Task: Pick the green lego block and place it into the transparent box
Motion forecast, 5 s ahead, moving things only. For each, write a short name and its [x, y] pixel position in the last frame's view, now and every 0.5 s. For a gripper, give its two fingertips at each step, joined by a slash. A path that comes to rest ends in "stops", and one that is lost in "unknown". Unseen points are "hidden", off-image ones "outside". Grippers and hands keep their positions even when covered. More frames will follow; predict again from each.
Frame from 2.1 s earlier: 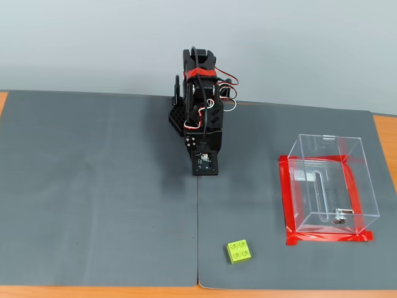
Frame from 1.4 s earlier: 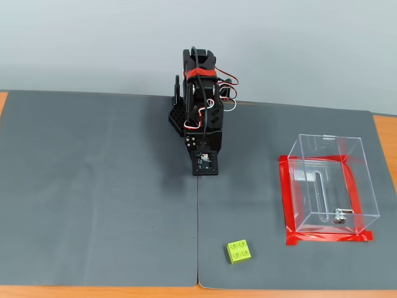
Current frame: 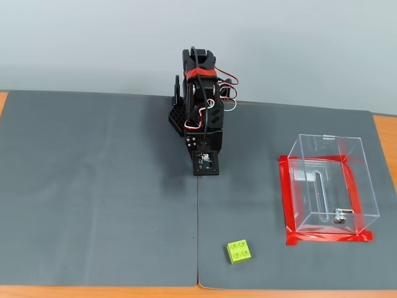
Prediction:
gripper: [203, 177]/[203, 177] [203, 177]/[203, 177] [204, 174]/[204, 174] [213, 179]/[213, 179] [238, 190]/[237, 190] [245, 213]/[245, 213] [244, 224]/[232, 228] [252, 237]/[226, 247] [254, 244]/[229, 255] [253, 249]/[228, 260] [251, 249]/[226, 260]

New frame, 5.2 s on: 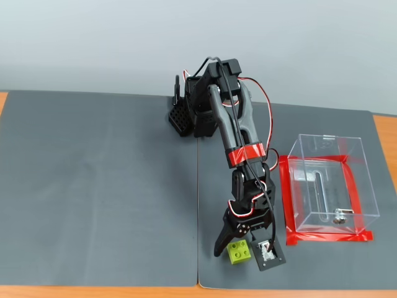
green lego block: [239, 251] [239, 251] [239, 251] [242, 251] [244, 251] [247, 247] [263, 219] [295, 186] [332, 164] [337, 167] [338, 169]
gripper: [253, 253]/[229, 264] [253, 253]/[229, 264] [253, 253]/[231, 263] [252, 253]/[238, 260] [252, 253]/[242, 257] [252, 256]/[241, 260] [262, 230]/[250, 234] [306, 189]/[296, 196] [344, 155]/[340, 163] [341, 164]/[338, 172] [347, 166]/[344, 174]

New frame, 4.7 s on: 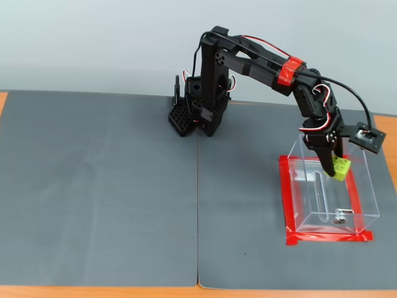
green lego block: [338, 168] [339, 169] [331, 190] [327, 203] stops
gripper: [345, 165]/[342, 174] [347, 166]/[344, 174] [347, 166]/[341, 183] [344, 169]/[344, 169] [270, 169]/[270, 169] [230, 159]/[230, 159] [220, 165]/[220, 165] [210, 182]/[210, 182] [205, 183]/[205, 183] [205, 178]/[205, 178] [206, 177]/[206, 177]

